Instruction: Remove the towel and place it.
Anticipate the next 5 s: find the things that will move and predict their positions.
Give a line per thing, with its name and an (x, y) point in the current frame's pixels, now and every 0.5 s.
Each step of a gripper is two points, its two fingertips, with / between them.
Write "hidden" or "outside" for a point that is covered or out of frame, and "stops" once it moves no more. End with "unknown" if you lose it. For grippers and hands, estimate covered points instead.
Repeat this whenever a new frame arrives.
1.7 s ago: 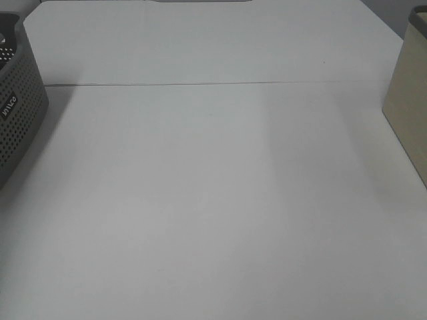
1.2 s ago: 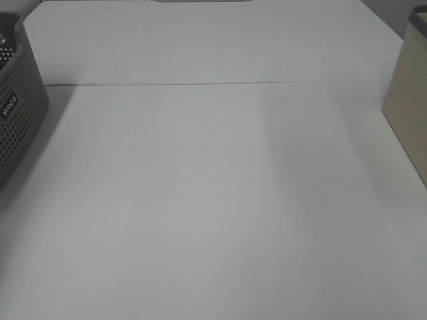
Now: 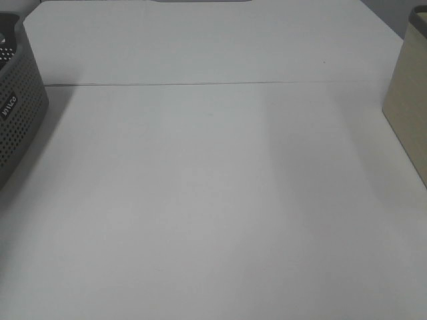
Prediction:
dark navy towel: hidden hidden hidden hidden (16, 42) (37, 56) (71, 54) (105, 57) (119, 57) (122, 52) (124, 49)
right gripper: outside outside outside outside outside (366, 88)/(369, 77) (294, 55)/(298, 45) (209, 48)/(217, 40) (166, 63)/(183, 54) (161, 83)/(182, 71) (170, 87)/(184, 75)

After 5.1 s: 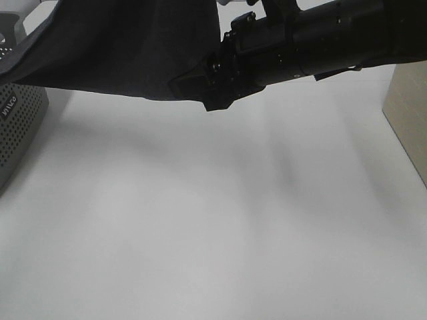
dark navy towel: (124, 48) (124, 50) (127, 51) (147, 41) (207, 72) (264, 72) (217, 53) (197, 58) (203, 53) (210, 51) (218, 55)
right gripper: (172, 89)/(184, 76) (188, 77)/(191, 72) (201, 71)/(204, 65) (263, 21)/(266, 17) outside outside outside outside outside outside outside

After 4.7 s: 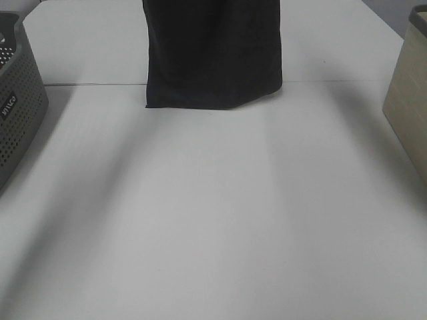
dark navy towel: (213, 52) (221, 57) (220, 59) (208, 57) (212, 72) (216, 87) (219, 120) (222, 163) (228, 208) (233, 225) (235, 229)
left gripper: outside outside outside outside outside (71, 31)/(76, 24) (51, 72)/(56, 65) (21, 134)/(26, 126) (41, 224)/(48, 215) outside outside

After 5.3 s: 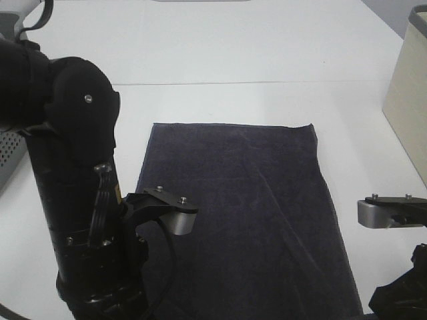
left gripper: outside outside outside outside outside (122, 146)/(163, 154) (88, 109)/(130, 107) (109, 116)/(147, 112) (130, 124)/(163, 117) (148, 130)/(178, 121) (153, 131)/(182, 121)
right gripper: outside outside outside outside outside (363, 124)/(409, 134) (322, 86)/(360, 97) (316, 100)/(351, 112) (310, 114)/(343, 126) (302, 125)/(333, 138) (288, 129)/(319, 139)

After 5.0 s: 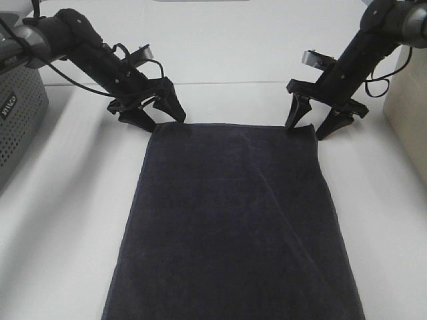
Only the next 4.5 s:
dark navy towel: (234, 231) (234, 231) (234, 231) (234, 231) (231, 226) (226, 215) (220, 203) (221, 196) (221, 199) (221, 202)
left gripper: (153, 131)/(182, 121) (167, 134)/(186, 128) (173, 136)/(177, 134) (173, 137)/(177, 135) (169, 124)/(173, 122) (164, 93)/(168, 91) (162, 65)/(166, 63) (158, 53)/(162, 50) (158, 56)/(162, 53) (159, 66)/(163, 63)
right gripper: (288, 129)/(319, 139) (287, 134)/(308, 139) (301, 138)/(305, 139) (301, 137)/(304, 139) (299, 126)/(302, 127) (294, 96)/(297, 97) (290, 69)/(294, 70) (284, 44)/(287, 47) (277, 50)/(280, 53) (276, 60)/(279, 63)

